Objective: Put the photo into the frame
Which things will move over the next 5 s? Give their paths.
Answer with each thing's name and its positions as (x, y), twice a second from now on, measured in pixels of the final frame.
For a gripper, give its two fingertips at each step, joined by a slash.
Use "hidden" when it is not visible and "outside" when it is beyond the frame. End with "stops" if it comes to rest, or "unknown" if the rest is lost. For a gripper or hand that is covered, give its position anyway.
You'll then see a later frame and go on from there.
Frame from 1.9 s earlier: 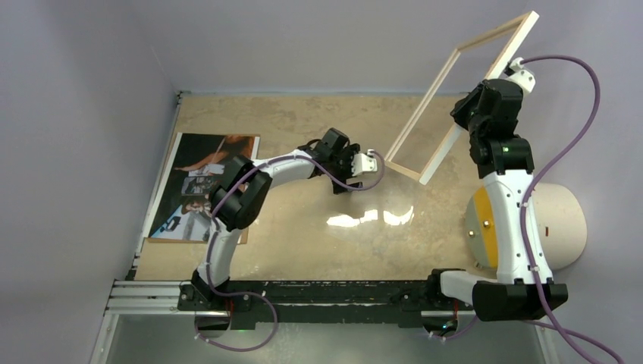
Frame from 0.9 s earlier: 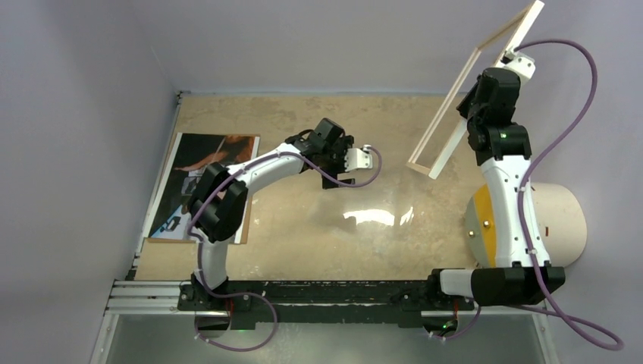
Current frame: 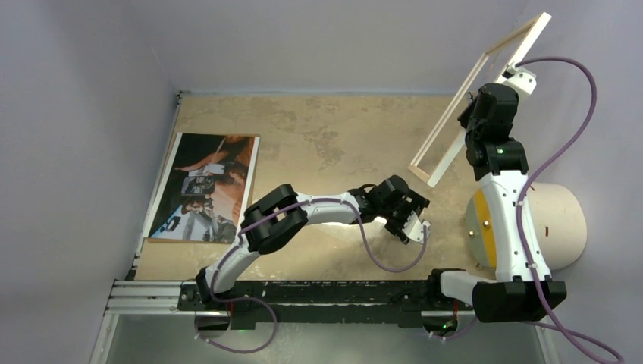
wooden picture frame: (468, 106) (463, 106) (463, 101) (449, 106) (408, 135) (377, 168) (369, 182) (369, 186) (369, 190) stops
clear plastic sheet: (332, 206) (328, 206) (321, 203) (309, 195) (298, 189) (291, 187) stops
robot's left gripper: (424, 203)/(411, 227) (433, 200)/(422, 224) (410, 176)/(402, 199) (363, 150)/(362, 174) (320, 133)/(325, 156) (297, 135)/(305, 159) (297, 141)/(304, 166) (306, 145)/(312, 171) (313, 150)/(317, 176) (311, 164)/(313, 191) (266, 86)/(283, 109)
robot's right gripper: (473, 106)/(479, 110) (467, 107)/(473, 111) (467, 106)/(473, 110) (466, 101)/(472, 105) (432, 116)/(437, 120) (407, 156)/(411, 159) (398, 189)/(403, 192) (398, 205)/(403, 207) (394, 196)/(416, 207) (401, 192)/(426, 203) (365, 109)/(387, 121)

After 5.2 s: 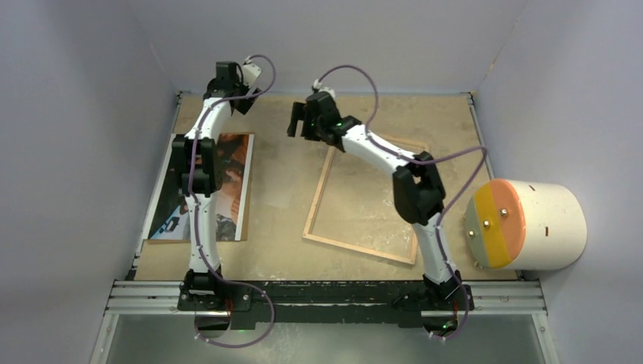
wooden picture frame: (371, 193) (371, 193) (371, 193) (371, 194) (377, 198) (377, 198) (389, 204) (410, 205) stops
clear plastic sheet: (289, 187) (289, 187) (288, 188) (285, 189) (284, 193) (284, 195) (287, 200) (295, 196) stops
robot's left gripper: (223, 88)/(245, 104) (208, 98)/(230, 110) (216, 100)/(238, 113) (237, 113)/(254, 129) (240, 121)/(254, 136) (246, 124)/(259, 140) (271, 136)/(281, 151) stops
robot's right gripper: (292, 130)/(316, 133) (293, 145)/(317, 148) (294, 148)/(318, 152) (299, 145)/(322, 154) (307, 148)/(329, 159) (303, 146)/(320, 162) (310, 133)/(326, 151) (331, 125)/(351, 139) (332, 135)/(351, 143) (327, 144)/(334, 147) (326, 148)/(332, 151)

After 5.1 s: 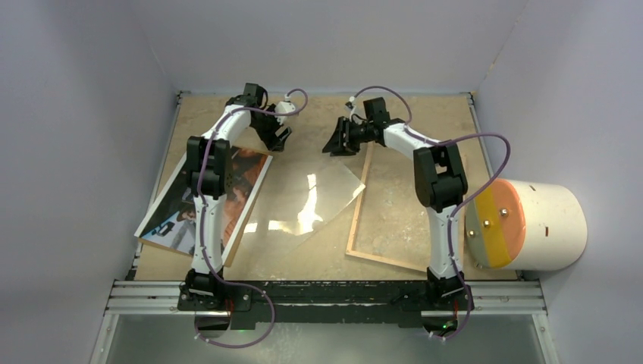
clear plastic sheet: (295, 198) (294, 199) (301, 199) (373, 184) (406, 188) (409, 201) (410, 203) (410, 203) (410, 203) (409, 200) (397, 188)
robot's left gripper: (274, 138)/(283, 153) (275, 139)/(283, 154) (274, 139)/(285, 155) (289, 146)/(302, 161) (321, 166)/(330, 184) (317, 168)/(324, 186) (316, 176)/(322, 194) (315, 179)/(321, 196) (314, 183)/(320, 199) (312, 189)/(318, 203) (304, 171)/(312, 187)
robot's right gripper: (323, 152)/(329, 155) (323, 165)/(325, 166) (341, 163)/(341, 163) (422, 126)/(422, 126) (445, 151)/(445, 152) (429, 137)/(451, 157) (363, 208)/(379, 229) (355, 213)/(368, 236) (372, 198)/(373, 219) (377, 205)/(377, 208) (373, 169)/(373, 169)

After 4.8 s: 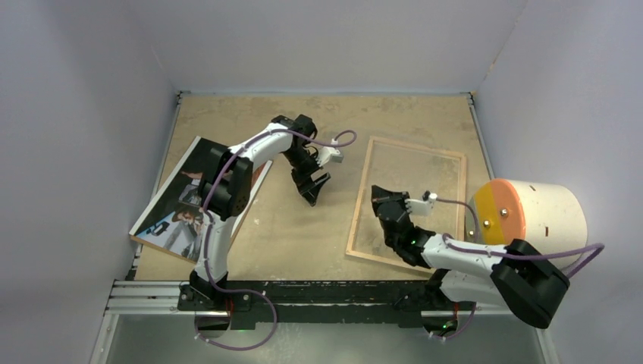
wooden picture frame: (410, 205) (410, 205) (410, 205) (391, 201) (359, 195) (336, 192) (333, 196) stops
clear plastic sheet: (408, 197) (377, 171) (392, 164) (390, 162) (384, 160) (371, 154) (352, 142) (345, 140) (348, 148) stops
robot's left gripper: (308, 188)/(315, 203) (299, 158)/(311, 175) (340, 170)/(355, 184) (354, 181)/(370, 196) (328, 171)/(336, 177) (285, 175)/(292, 178) (285, 181)/(288, 181) (280, 182)/(295, 185) (295, 157)/(302, 160) (294, 160)/(299, 160) (290, 161)/(295, 161)
robot's right gripper: (374, 186)/(374, 186) (401, 116)/(401, 116) (413, 109)/(413, 109) (430, 112)/(430, 112) (427, 108)/(427, 108) (397, 92)/(397, 92) (367, 70)/(367, 70) (364, 70)/(364, 70) (373, 84)/(373, 84) (381, 86)/(381, 86) (385, 91)/(385, 91)

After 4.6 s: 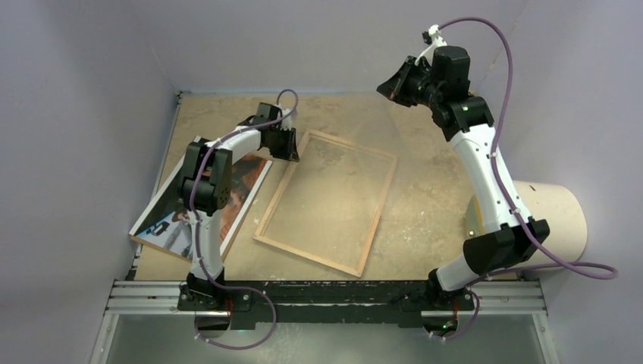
clear plastic sheet: (350, 151) (351, 152) (341, 132) (332, 150) (328, 191) (323, 211) (320, 216) (320, 216) (322, 212) (325, 205) (325, 202)
robot's left gripper: (293, 160)/(297, 160) (288, 162)/(295, 161) (259, 152)/(277, 149) (209, 131)/(229, 131) (215, 165)/(234, 169) (232, 182)/(247, 194) (229, 180)/(244, 193) (235, 183)/(249, 197) (240, 187)/(255, 201) stops
robot's right gripper: (380, 87)/(380, 87) (386, 93)/(386, 93) (366, 86)/(366, 86) (337, 94)/(337, 94) (351, 182)/(351, 182) (347, 181)/(363, 191) (349, 194)/(370, 203) (349, 215)/(370, 226) (341, 224)/(358, 237) (339, 217)/(347, 229) (336, 210)/(341, 219)

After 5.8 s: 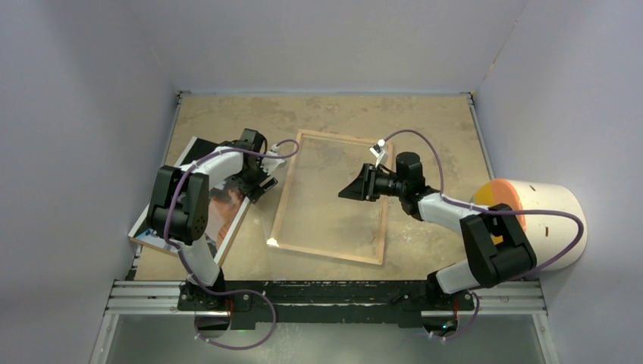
robot's left gripper: (242, 186)/(255, 201) (242, 184)/(256, 200) (233, 149)/(253, 164) (255, 165)/(273, 181) (255, 177)/(272, 192) stops
robot's right gripper: (339, 194)/(343, 194) (342, 194)/(342, 194) (358, 198)/(358, 198) (361, 193)/(361, 193) (350, 205)/(351, 206) (347, 195)/(362, 206) (344, 192)/(357, 201) (350, 196)/(367, 204) (340, 203)/(354, 211) (343, 189)/(353, 197) (338, 187)/(342, 190)

